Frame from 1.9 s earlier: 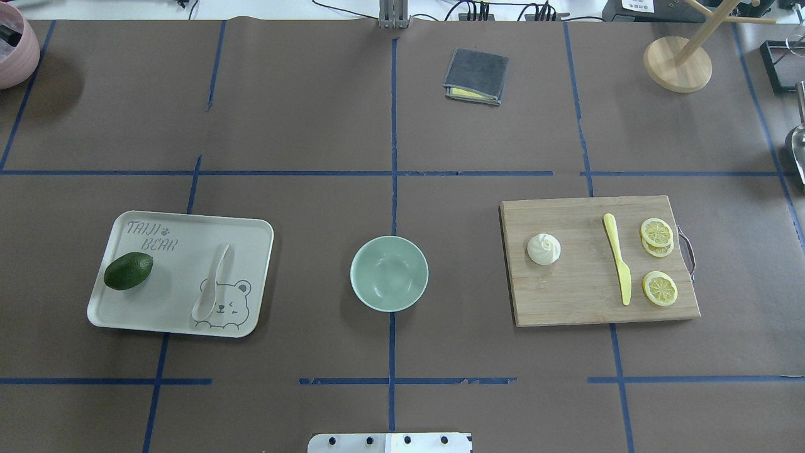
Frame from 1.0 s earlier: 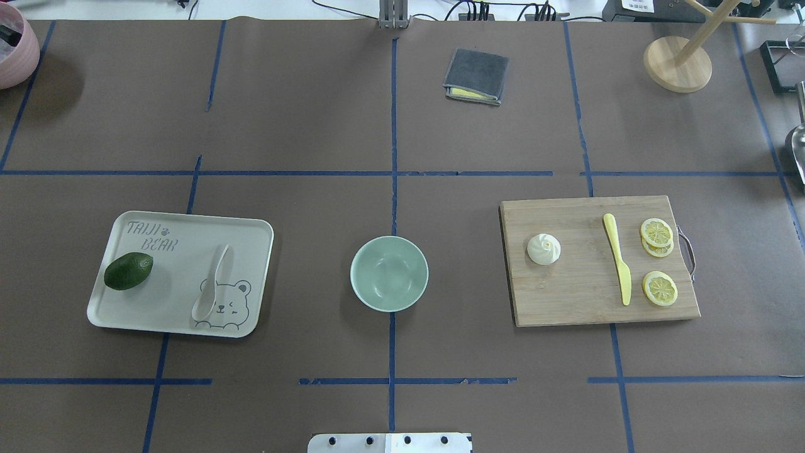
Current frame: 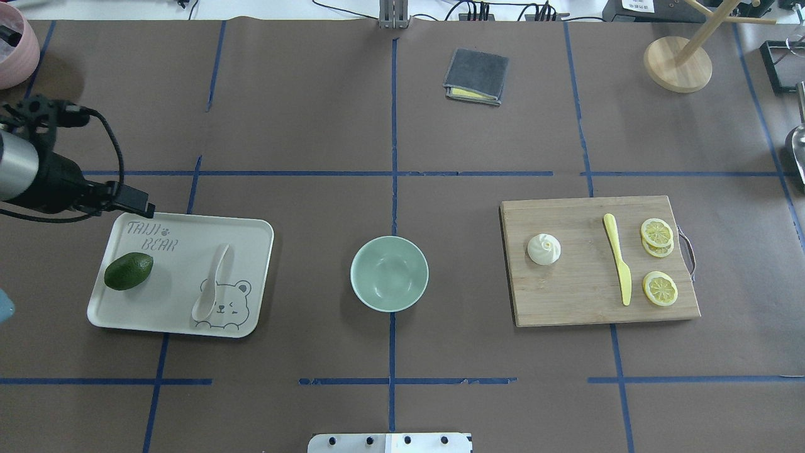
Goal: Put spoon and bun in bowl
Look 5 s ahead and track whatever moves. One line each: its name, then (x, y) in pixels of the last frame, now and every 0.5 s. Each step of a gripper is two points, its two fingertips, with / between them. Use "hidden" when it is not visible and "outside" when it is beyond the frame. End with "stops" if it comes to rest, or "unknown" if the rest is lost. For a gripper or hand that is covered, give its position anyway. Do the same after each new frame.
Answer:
white soup spoon: (210, 284) (210, 284) (210, 284) (210, 284) (210, 284) (210, 284) (210, 285) (210, 285) (211, 276) (215, 247) (219, 223)
robot's left gripper: (101, 208)/(149, 210) (169, 239)/(215, 239) (193, 253)/(235, 254) (198, 256)/(235, 257) (204, 258)/(231, 259) (206, 260)/(230, 261) (210, 265)/(228, 266) (216, 267)/(224, 267) (213, 255)/(221, 255) (214, 207)/(223, 206) (223, 191)/(232, 190)
robot's right gripper: outside (795, 151)/outside (755, 151)/(799, 159) (730, 155)/(775, 164) (724, 153)/(769, 162) (700, 149)/(746, 160) (657, 154)/(704, 167) (610, 164)/(657, 178) (553, 185)/(601, 198) (520, 224)/(568, 231) (522, 238)/(568, 243)

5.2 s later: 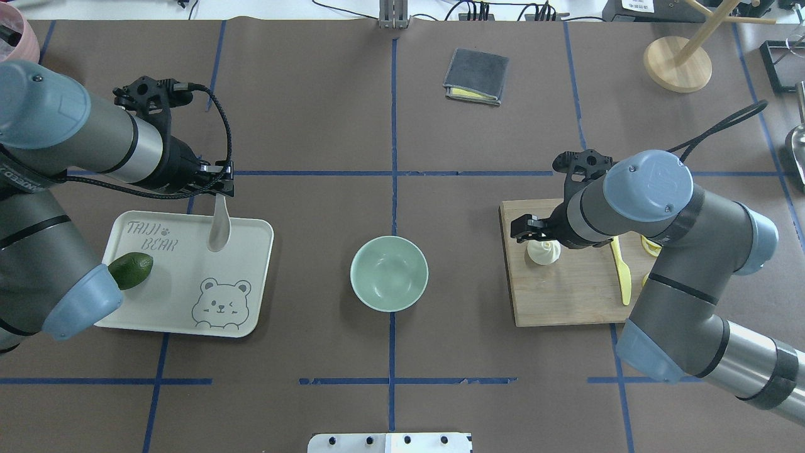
white soup spoon: (219, 223) (233, 218) (245, 215) (259, 211) (318, 229) (371, 254) (391, 260) stops
white steamed bun: (543, 249) (543, 249) (543, 250) (542, 250) (546, 227) (546, 203) (541, 195) (535, 193) (512, 197) (425, 249) (398, 278)
robot's left gripper: (227, 190)/(236, 188) (235, 187)/(245, 186) (241, 185)/(250, 184) (260, 183)/(269, 181) (313, 201)/(322, 198) (369, 230)/(378, 227) (383, 232)/(391, 230) (366, 228)/(401, 218) (298, 184)/(349, 176) (203, 130)/(258, 130) (153, 112)/(210, 118)
robot's right gripper: (523, 238)/(569, 243) (527, 241)/(570, 245) (528, 245)/(565, 248) (535, 246)/(551, 247) (540, 225)/(556, 227) (538, 197)/(555, 201) (534, 190)/(551, 194) (528, 187)/(546, 191) (488, 196)/(506, 201) (421, 238)/(441, 244) (391, 267)/(412, 273)

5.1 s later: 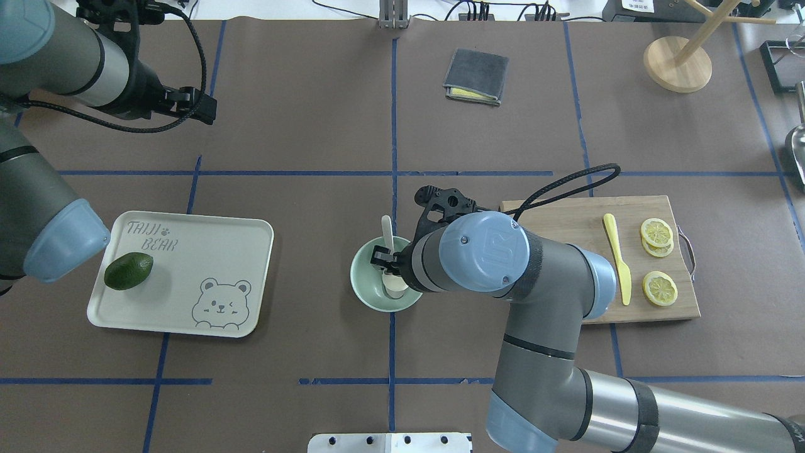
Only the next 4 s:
robot's left gripper: (152, 112)/(209, 118) (151, 113)/(207, 119) (126, 111)/(182, 120) (23, 91)/(81, 106) outside outside outside outside outside
robot's right gripper: (390, 268)/(411, 274) (377, 259)/(424, 273) (407, 226)/(456, 238) (519, 188)/(567, 189) (682, 169)/(731, 160) outside outside outside outside

